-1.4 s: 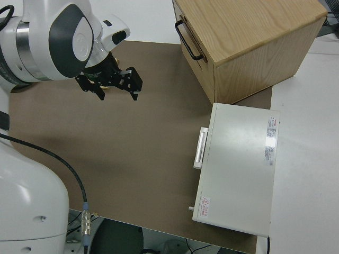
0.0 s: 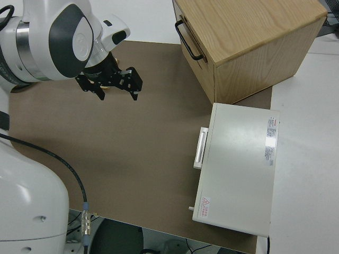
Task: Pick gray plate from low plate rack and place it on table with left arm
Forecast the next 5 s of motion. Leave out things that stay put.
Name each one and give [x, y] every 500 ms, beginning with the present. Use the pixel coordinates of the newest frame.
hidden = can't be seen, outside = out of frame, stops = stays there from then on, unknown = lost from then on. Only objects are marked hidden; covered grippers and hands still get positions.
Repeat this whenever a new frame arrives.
gray plate: hidden hidden hidden hidden hidden hidden [1, 118] [14, 123] [28, 127] [32, 125] [37, 124]

